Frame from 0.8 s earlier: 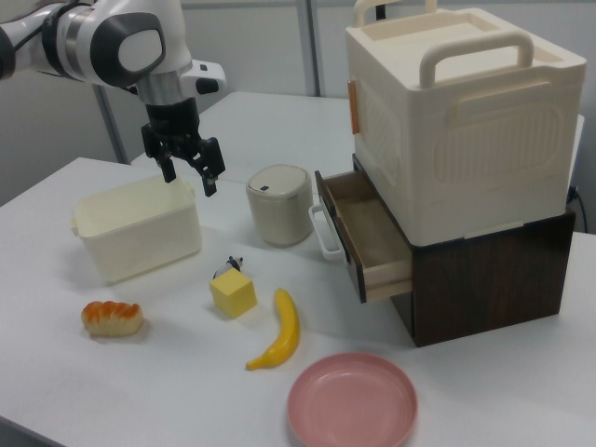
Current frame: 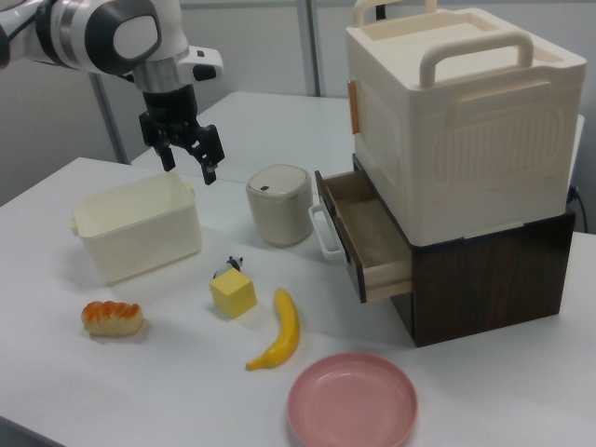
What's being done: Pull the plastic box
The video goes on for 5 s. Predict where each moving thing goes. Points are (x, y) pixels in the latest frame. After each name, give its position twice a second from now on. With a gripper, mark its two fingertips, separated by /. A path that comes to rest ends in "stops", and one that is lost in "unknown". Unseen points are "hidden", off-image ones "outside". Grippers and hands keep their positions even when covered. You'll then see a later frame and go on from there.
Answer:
black robot gripper: (170, 170)/(210, 183) (170, 168)/(210, 181) (170, 166)/(210, 179) (167, 167)/(207, 178) (148, 179)/(191, 181) (130, 192)/(174, 183) (118, 203)/(163, 188) (117, 214)/(161, 198) (118, 222)/(163, 207) (121, 229)/(166, 214) (122, 237)/(168, 221)

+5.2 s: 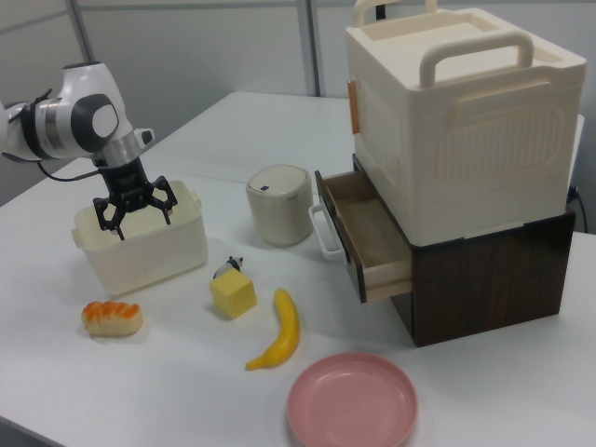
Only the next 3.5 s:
black robot gripper: (123, 239)/(169, 223) (123, 225)/(170, 212) (123, 210)/(171, 201) (124, 197)/(172, 192) (131, 192)/(175, 195) (137, 186)/(177, 197) (142, 185)/(180, 200) (144, 186)/(183, 201)

